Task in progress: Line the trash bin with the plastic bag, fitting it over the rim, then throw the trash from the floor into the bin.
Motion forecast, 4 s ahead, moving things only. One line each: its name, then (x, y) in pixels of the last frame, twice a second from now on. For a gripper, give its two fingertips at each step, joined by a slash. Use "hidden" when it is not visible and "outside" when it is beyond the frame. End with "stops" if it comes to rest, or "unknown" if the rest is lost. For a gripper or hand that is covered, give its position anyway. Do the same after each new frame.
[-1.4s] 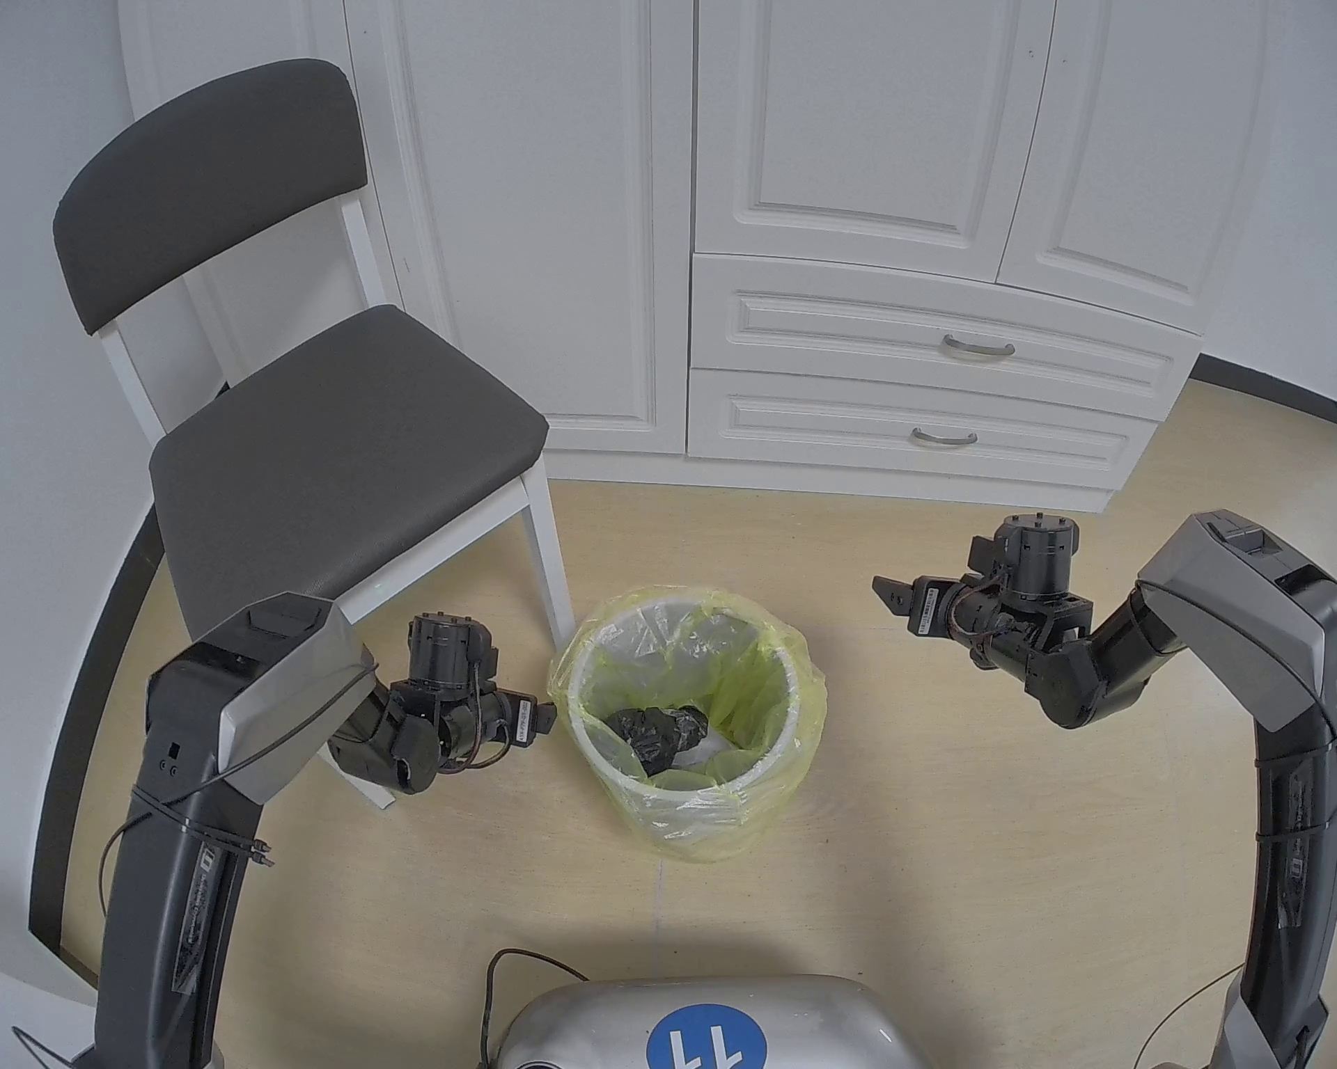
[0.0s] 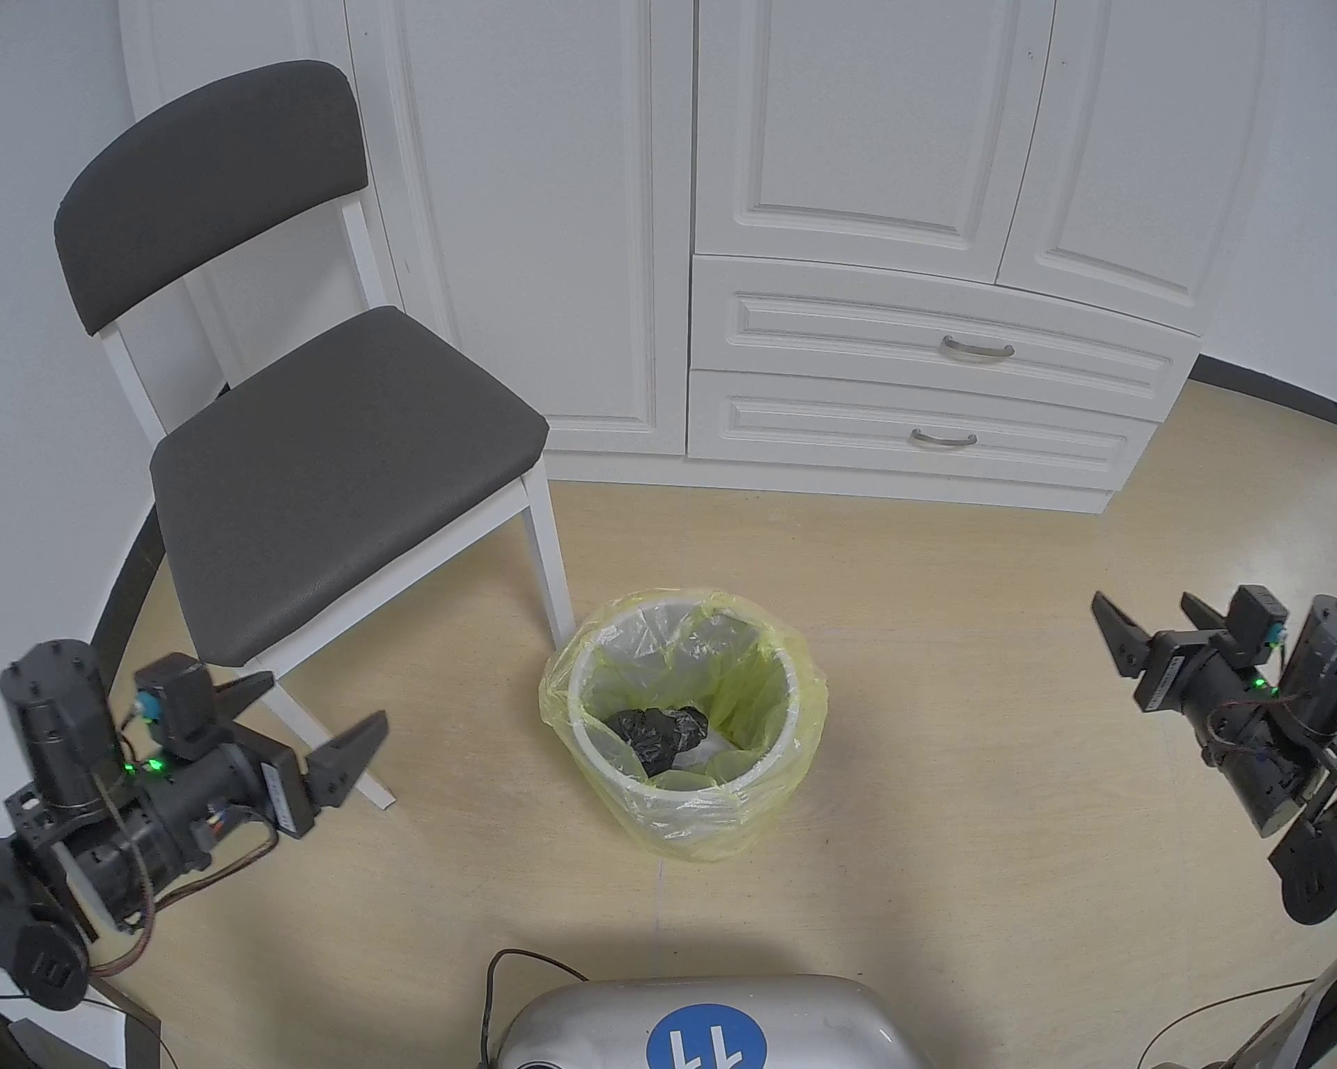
robot's left gripper: (273, 680)/(382, 718) (64, 633)/(145, 645) outside outside outside/(61, 875) (54, 893)/(146, 937) stops
robot's right gripper: (1101, 598)/(1184, 599) (1286, 570)/outside outside outside outside (1298, 855)/outside (1285, 870)/outside (1249, 905)/(1321, 860) (1249, 906)/(1319, 861)

